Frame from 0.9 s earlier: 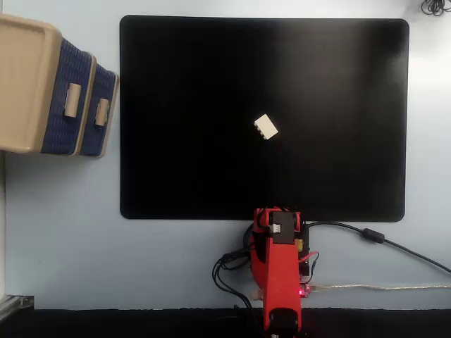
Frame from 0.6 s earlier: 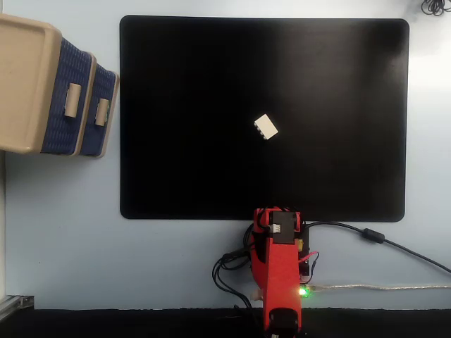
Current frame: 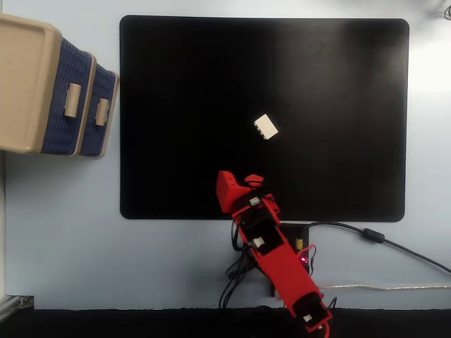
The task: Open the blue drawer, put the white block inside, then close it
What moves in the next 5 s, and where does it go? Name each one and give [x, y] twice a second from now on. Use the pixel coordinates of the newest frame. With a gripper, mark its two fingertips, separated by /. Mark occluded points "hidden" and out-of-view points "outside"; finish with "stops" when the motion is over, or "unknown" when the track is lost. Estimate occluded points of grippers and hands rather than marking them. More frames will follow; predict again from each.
blue drawer with beige handle: [73, 105] [73, 105] [73, 105] [73, 105] [73, 105] [76, 106] [113, 116] [122, 118] stops
gripper: [228, 182]/[209, 180] [159, 146]/[147, 143] [130, 115]/[121, 111] [113, 114]/[103, 111] [99, 113]/[92, 111] [101, 114]/[98, 113] [153, 134]/[150, 133] [195, 143]/[183, 134] [247, 129]/[231, 139] [272, 111]/[257, 120] [271, 117]/[256, 126]

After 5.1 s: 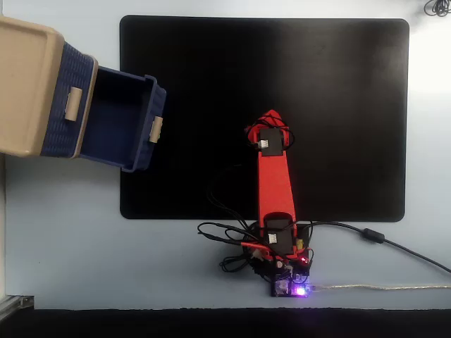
white block: hidden hidden hidden [125, 101] hidden [109, 103] [99, 100] hidden hidden hidden hidden
blue drawer with beige handle: [122, 118] [122, 118] [122, 118] [122, 118] [122, 118] [114, 116] [97, 112] [83, 109] [74, 107] stops
gripper: [271, 117]/[256, 126] [276, 119]/[268, 123] [229, 117]/[218, 115] [127, 102]/[116, 97] [183, 109]/[161, 104] [178, 132]/[159, 131] [125, 117]/[105, 115] [182, 107]/[161, 101] [297, 181]/[278, 183] [283, 220]/[266, 219] [282, 223]/[265, 221]

